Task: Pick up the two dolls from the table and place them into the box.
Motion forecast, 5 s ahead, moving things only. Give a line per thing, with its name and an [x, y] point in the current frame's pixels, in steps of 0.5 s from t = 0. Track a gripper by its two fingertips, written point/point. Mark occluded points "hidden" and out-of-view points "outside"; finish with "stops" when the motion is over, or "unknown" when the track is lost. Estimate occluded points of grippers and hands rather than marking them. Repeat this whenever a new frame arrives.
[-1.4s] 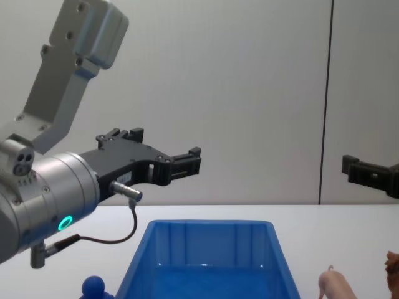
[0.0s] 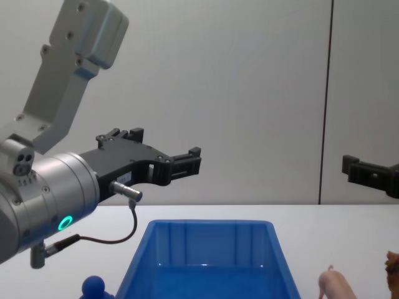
brown toy lion: [398, 285] [398, 285] [398, 285] [398, 285] [398, 285] [397, 271] [378, 242] [330, 220] [275, 240] [214, 288] [202, 298]
robot's right gripper: [345, 166]/outside [356, 185]/outside [375, 236]/outside [378, 285]/outside outside outside [386, 266]/outside [331, 240]/[347, 238] [265, 235]/[279, 232] [218, 242]/[251, 234] [232, 238]/[282, 227]

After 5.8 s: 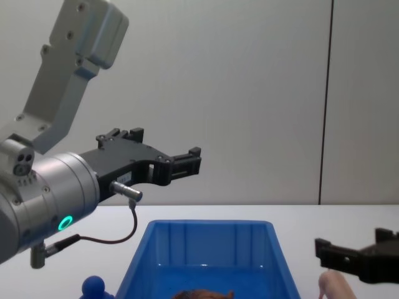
brown toy lion: [202, 298] [202, 298] [202, 298] [202, 298] [202, 298] [201, 298] [198, 298] [192, 298] [188, 298] stops
pink toy pig: [338, 290] [338, 290] [338, 290] [337, 279] [335, 252] [308, 243] [244, 260] [238, 272] [234, 280] stops
robot's left gripper: [140, 137]/[193, 156] [140, 137]/[193, 156] [140, 137]/[193, 156] [140, 137]/[193, 156] [140, 137]/[193, 156] [140, 137]/[193, 156] [140, 137]/[193, 156] [140, 137]/[193, 156] [140, 137]/[193, 156] [140, 137]/[193, 156] [127, 144]/[180, 162]
robot's right gripper: [316, 248]/[373, 238] [328, 281]/[386, 270] outside/[374, 296] outside [343, 285]/[364, 282] [317, 224]/[337, 220] [254, 189]/[280, 182] [221, 190]/[269, 178] [261, 194]/[311, 187] [304, 201]/[357, 198] [319, 205]/[374, 202]

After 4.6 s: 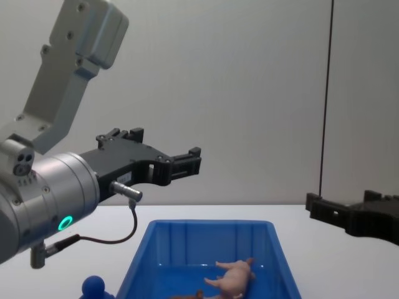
blue rubber duck: [96, 295] [96, 295] [96, 295] [96, 295] [96, 295] [96, 295] [97, 294] [98, 278] [112, 232] [148, 224] [178, 267]
robot's left gripper: [140, 137]/[193, 156] [120, 148]/[172, 165] [87, 176]/[140, 191] [68, 220]/[118, 235] [58, 254]/[105, 271] [63, 269]/[106, 287] [81, 281]/[104, 291] [89, 273]/[100, 278] [102, 216]/[110, 220] [144, 174]/[155, 180] [191, 153]/[224, 170]
robot's right gripper: [309, 203]/[362, 199] [321, 205]/[376, 203] [324, 206]/[380, 204] stops

